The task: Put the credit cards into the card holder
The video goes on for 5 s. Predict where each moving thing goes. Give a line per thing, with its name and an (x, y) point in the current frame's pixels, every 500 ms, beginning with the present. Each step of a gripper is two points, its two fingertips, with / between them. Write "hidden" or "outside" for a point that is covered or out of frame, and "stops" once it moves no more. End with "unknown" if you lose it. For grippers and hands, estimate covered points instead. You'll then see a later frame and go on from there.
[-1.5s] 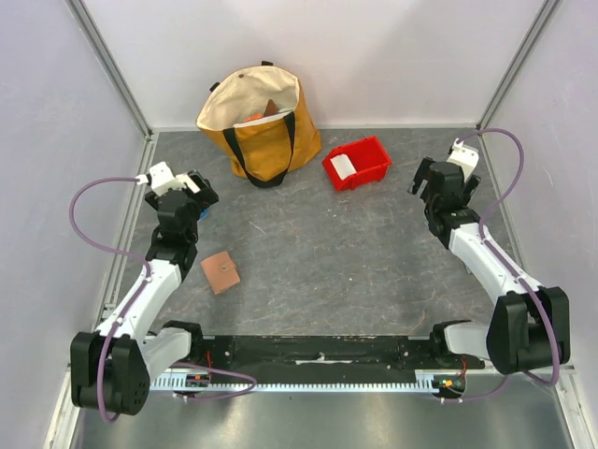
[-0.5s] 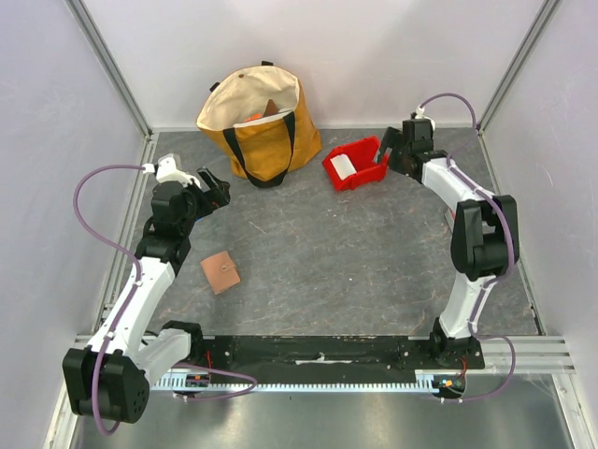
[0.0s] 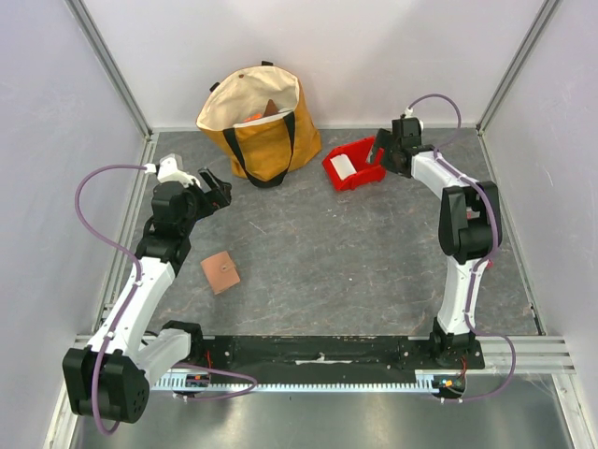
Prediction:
red plastic bin: (357, 163) (358, 170) (359, 178) (361, 185) (361, 185) (360, 185) (359, 187) (359, 192) (358, 199) (355, 205) (354, 208)
white stack of cards: (343, 166) (346, 169) (350, 171) (353, 174) (352, 174) (352, 174) (350, 177) (346, 185) (343, 196) (340, 206) (339, 211)
robot's left gripper: (202, 196)/(228, 185) (202, 199)/(228, 188) (204, 201)/(230, 190) (204, 202)/(230, 191) (205, 201)/(231, 191) (205, 201)/(231, 191) (205, 202)/(231, 191) (207, 202)/(233, 192) (208, 205)/(233, 195) (210, 212)/(235, 201) (204, 242)/(229, 228)
robot's right gripper: (372, 161)/(396, 170) (369, 167)/(393, 174) (369, 187)/(394, 193) (375, 190)/(395, 195) (379, 190)/(392, 194) (380, 193)/(391, 198) (383, 194)/(389, 196) (387, 195)/(389, 196) (383, 197)/(384, 197) (379, 199)/(380, 198) (377, 202)/(385, 199)

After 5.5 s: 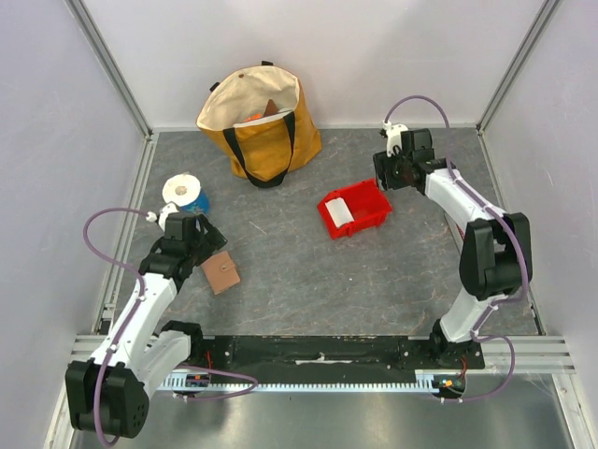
tan leather card holder: (221, 272) (221, 272) (243, 266) (296, 287) (298, 289) (297, 287) (296, 285) (294, 283) (293, 279) (295, 273) (298, 264)
robot's left gripper: (197, 257)/(221, 238) (206, 286)/(227, 268) (238, 277)/(238, 277) (279, 290)/(288, 291) (276, 282)/(294, 284) (287, 281)/(298, 282) (287, 280)/(299, 282) (270, 268)/(286, 267) (284, 255)/(294, 258) (290, 248)/(293, 254) (291, 251)/(290, 257)
robot's right gripper: (378, 184)/(394, 179) (374, 170)/(391, 166) (352, 215)/(365, 211) (330, 275)/(340, 268) (314, 290)/(324, 286) (307, 284)/(318, 284) (311, 282)/(311, 282) (305, 276)/(305, 276) (301, 272)/(301, 272) (304, 268)/(304, 268) (312, 252)/(312, 252)

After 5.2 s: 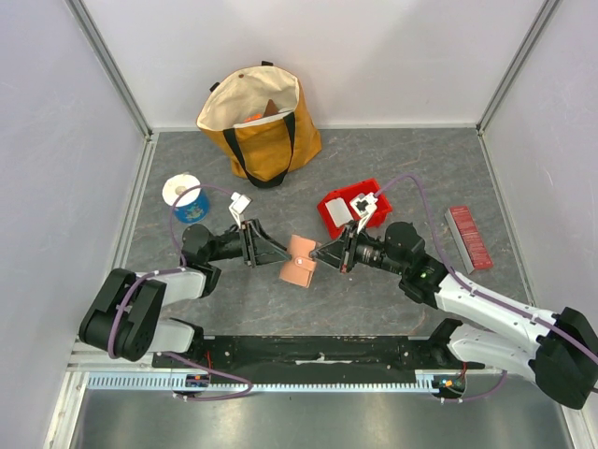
tan leather card holder: (299, 261) (297, 258) (296, 257) (303, 276) (309, 292) (308, 291) (307, 291) (306, 294) (306, 292) stops
robot's left gripper: (293, 254)/(291, 257) (296, 254)/(295, 256) (297, 254)/(296, 254) (304, 258)/(304, 258) (311, 289)/(311, 289) (310, 289)/(310, 289) (310, 289)/(310, 289) (308, 293)/(308, 293) (305, 293)/(305, 293) (305, 280)/(306, 280) (287, 272)/(302, 268)
robot's right gripper: (311, 252)/(311, 252) (311, 252)/(311, 252) (312, 249)/(312, 249) (324, 259)/(329, 255) (325, 274)/(333, 268) (316, 293)/(323, 289) (313, 297)/(318, 294) (310, 303)/(310, 303) (309, 313)/(309, 312) (321, 311)/(323, 309) (306, 265)/(310, 265)

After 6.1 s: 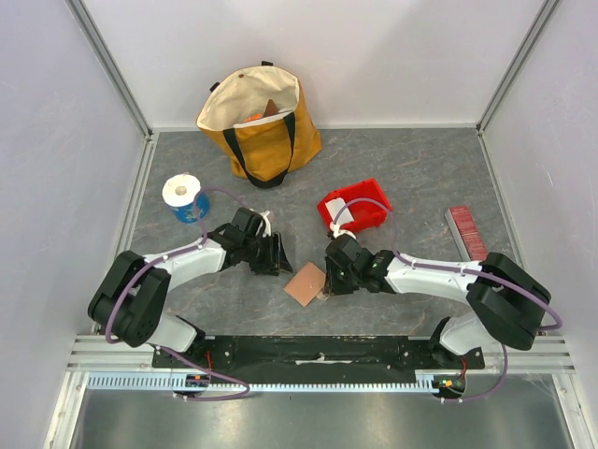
robot's left gripper: (279, 273)/(291, 271) (291, 282)/(300, 280) (293, 290)/(304, 288) (287, 262)/(312, 259) (302, 244)/(317, 241) (314, 236)/(327, 232) (318, 235)/(330, 232) stops
robot's right gripper: (325, 291)/(326, 291) (321, 285)/(322, 285) (322, 269)/(330, 267) (333, 204)/(358, 201) (339, 194)/(362, 194) (334, 199)/(356, 199) (330, 200)/(351, 201) (331, 210)/(352, 210) (331, 209)/(349, 210) (332, 207)/(347, 207) (336, 205)/(346, 206)

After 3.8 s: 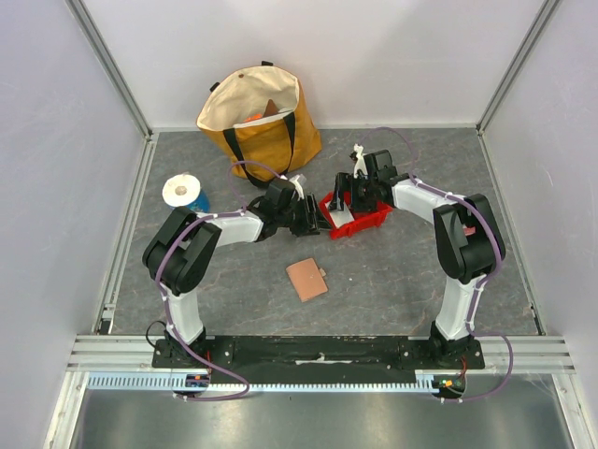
gold credit card: hidden hidden hidden hidden (350, 207) (353, 207) (354, 208) (356, 206) (364, 192) (333, 241) (318, 266)
robot's left gripper: (321, 232)/(332, 228) (322, 233)/(332, 229) (322, 233)/(332, 229) (322, 233)/(332, 230) (322, 233)/(332, 230) (321, 234)/(332, 230) (313, 233)/(324, 230) (309, 239)/(321, 236) (296, 235)/(308, 233) (277, 258)/(291, 256) (276, 272)/(276, 272)
robot's right gripper: (331, 210)/(351, 210) (332, 208)/(348, 209) (335, 206)/(346, 206) (340, 203)/(345, 204) (348, 201)/(348, 201) (355, 202)/(355, 202) (355, 207)/(355, 207) (355, 210)/(355, 210) (364, 188)/(364, 188) (331, 239)/(331, 239) (317, 262)/(317, 262)

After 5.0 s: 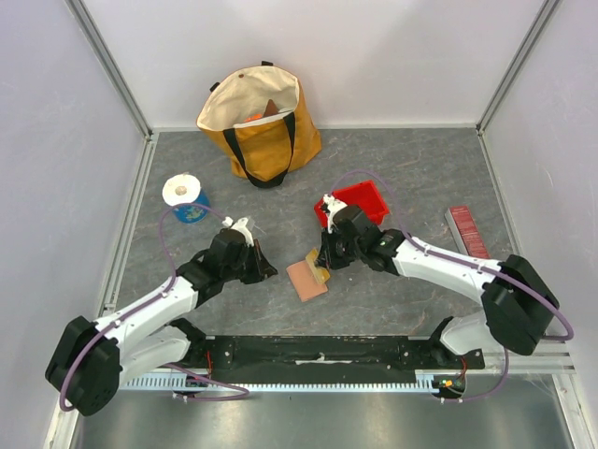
tan leather card holder: (306, 280) (306, 280) (307, 279) (306, 279) (303, 280) (299, 283) (295, 284) (295, 284) (294, 284) (293, 284) (288, 282)
gold credit card: (318, 266) (326, 267) (321, 270) (315, 271) (307, 274) (304, 279) stops
robot's left gripper: (276, 272)/(276, 272) (282, 279)/(282, 279) (286, 282)/(286, 282) (291, 279)/(291, 279) (287, 278)/(287, 278) (272, 278)/(286, 276) (280, 274)/(295, 271) (281, 278)/(284, 277) (277, 278)/(291, 276) (280, 283)/(287, 282) (270, 277)/(282, 275)
robot's right gripper: (317, 262)/(317, 262) (326, 264)/(326, 264) (321, 267)/(321, 267) (312, 266)/(312, 266) (301, 274)/(301, 274) stops

